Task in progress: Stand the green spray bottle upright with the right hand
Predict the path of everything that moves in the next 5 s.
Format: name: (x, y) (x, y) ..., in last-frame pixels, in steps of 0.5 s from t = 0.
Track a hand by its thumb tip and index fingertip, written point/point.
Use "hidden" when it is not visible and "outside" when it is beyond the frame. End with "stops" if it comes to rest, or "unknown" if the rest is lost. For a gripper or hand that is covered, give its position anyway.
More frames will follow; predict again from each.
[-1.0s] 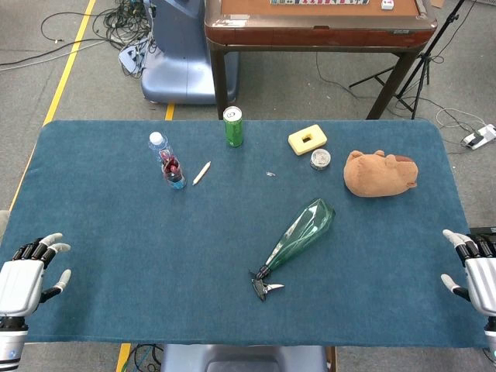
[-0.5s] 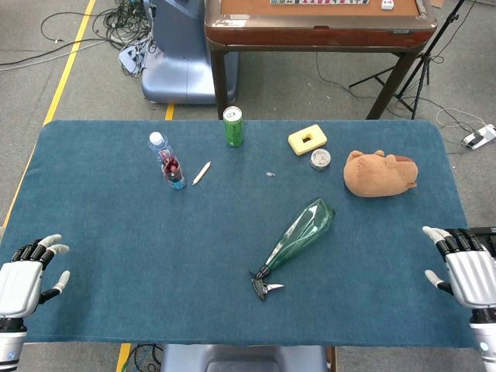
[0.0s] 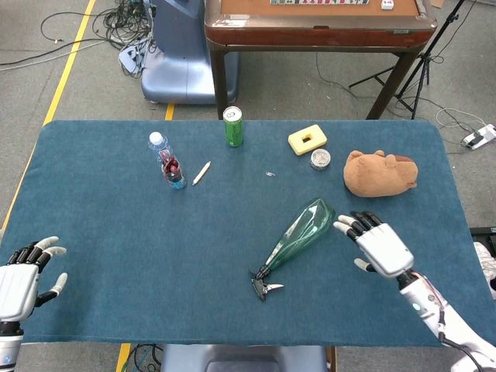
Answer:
green spray bottle: (297, 239) (297, 239) (297, 239) (295, 236) (288, 230) (293, 215) (285, 219) (282, 228) (284, 234) (287, 233) (288, 233)
left hand: (64, 274)/(66, 250) (56, 277)/(55, 253) (50, 279)/(50, 256) (48, 281)/(48, 257) (50, 280)/(50, 257) (52, 280)/(51, 256) (51, 280)/(51, 256) (53, 280)/(53, 256) (54, 279)/(55, 255) (56, 278)/(57, 255) (62, 275)/(63, 252)
right hand: (356, 260)/(334, 224) (282, 255)/(263, 235) (274, 265)/(258, 247) (277, 261)/(263, 245) (275, 246)/(260, 226) (288, 219)/(284, 192) (285, 217)/(289, 188) (282, 231)/(279, 200) (289, 242)/(279, 209) (303, 242)/(294, 208) (341, 241)/(334, 213)

